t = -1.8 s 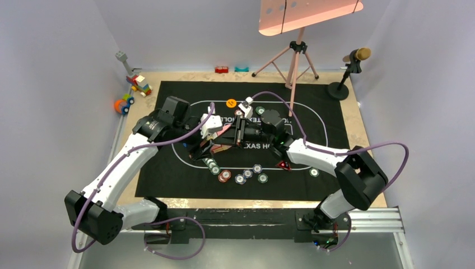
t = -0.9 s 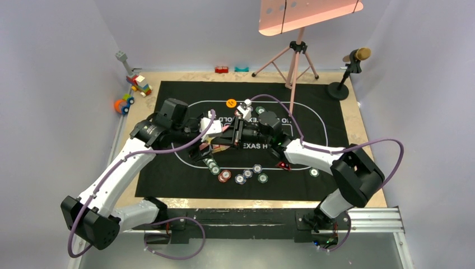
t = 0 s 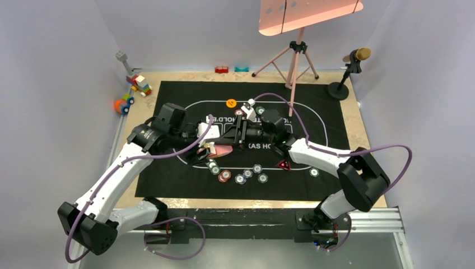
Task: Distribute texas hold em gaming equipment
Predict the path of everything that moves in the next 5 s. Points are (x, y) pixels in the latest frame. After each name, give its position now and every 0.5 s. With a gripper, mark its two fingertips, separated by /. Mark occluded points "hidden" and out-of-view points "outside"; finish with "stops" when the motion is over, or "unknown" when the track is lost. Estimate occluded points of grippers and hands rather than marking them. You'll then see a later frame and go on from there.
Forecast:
red-backed playing card: (221, 149) (221, 149) (221, 150) (222, 149) (222, 149) (222, 150) (222, 149) (223, 150) (224, 148) (221, 143) (217, 140)
robot's right gripper: (215, 142)/(220, 146) (218, 142)/(223, 146) (218, 146)/(222, 148) (225, 142)/(228, 144) (224, 142)/(230, 145) (215, 151)/(222, 153) (219, 149)/(224, 151) (227, 147)/(230, 149) (225, 142)/(230, 145) (214, 151)/(216, 153) (211, 153)/(213, 154)

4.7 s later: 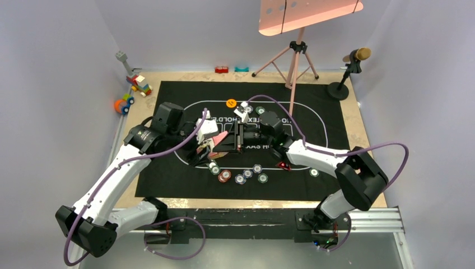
red-backed card deck: (217, 152) (214, 151) (212, 152) (210, 153) (208, 154) (208, 156) (210, 154) (212, 153) (214, 152) stops
robot's left gripper: (207, 143)/(211, 161) (210, 141)/(214, 163) (211, 142)/(215, 158) (208, 143)/(213, 165) (196, 142)/(203, 166) (199, 136)/(207, 160) (205, 139)/(210, 163) (207, 140)/(211, 159) (207, 141)/(211, 159) stops

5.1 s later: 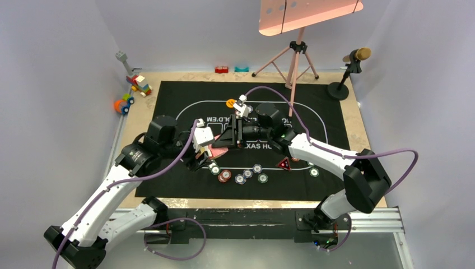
red-backed playing card: (217, 147) (219, 147) (224, 144) (228, 140) (231, 132) (231, 122) (199, 124) (188, 128) (187, 132) stops
robot's right gripper: (212, 146)/(216, 148) (217, 144)/(220, 146) (223, 140)/(226, 142) (229, 139)/(231, 140) (239, 129)/(239, 130) (234, 119)/(234, 119) (199, 121)/(199, 121) (189, 127)/(192, 129) (192, 119)/(202, 123) (220, 114)/(231, 118) (215, 141)/(224, 141)

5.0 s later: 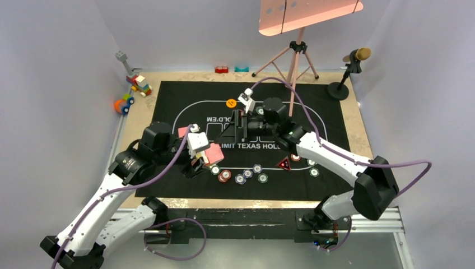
red-backed playing card: (213, 154) (214, 153) (214, 152) (216, 147) (220, 144) (224, 140) (233, 111) (228, 105) (228, 100) (228, 105) (228, 105)
robot's right gripper: (215, 141)/(224, 141) (207, 150)/(215, 150) (207, 151)/(213, 152) (215, 149)/(218, 150) (222, 142)/(225, 143) (229, 139)/(229, 139) (237, 110)/(237, 110) (231, 105)/(231, 105) (230, 96)/(233, 97) (233, 95)/(243, 101) (225, 112)/(238, 114)

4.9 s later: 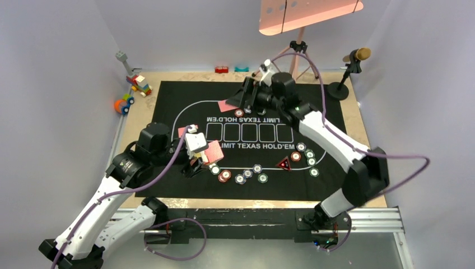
red-backed playing card: (213, 152) (213, 152) (214, 151) (214, 149) (216, 147) (221, 143) (232, 139) (264, 139) (274, 149) stops
robot's right gripper: (227, 101)/(241, 104) (217, 142)/(227, 140) (205, 150)/(216, 150) (208, 151)/(214, 151) (214, 149)/(219, 149) (224, 142)/(226, 142) (237, 134)/(238, 135) (269, 141)/(269, 141) (280, 151)/(280, 151) (278, 148)/(282, 150) (284, 140)/(293, 145)

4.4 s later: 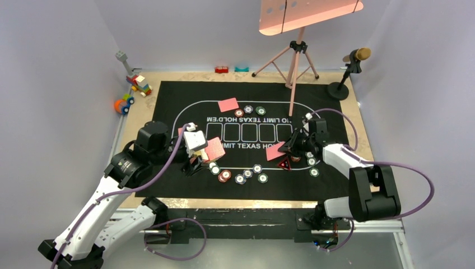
red-backed playing card: (215, 149) (215, 149) (215, 149) (215, 149) (215, 149) (215, 148) (219, 146) (223, 143) (223, 133) (210, 123) (188, 130)
robot's right gripper: (279, 149)/(281, 150) (283, 143)/(292, 147) (245, 132)/(258, 133) (214, 145)/(225, 144) (206, 149)/(214, 148) (210, 149)/(216, 149) (218, 145)/(222, 145) (227, 140)/(228, 140) (234, 126)/(234, 126) (213, 122)/(213, 122) (188, 130)/(188, 130)

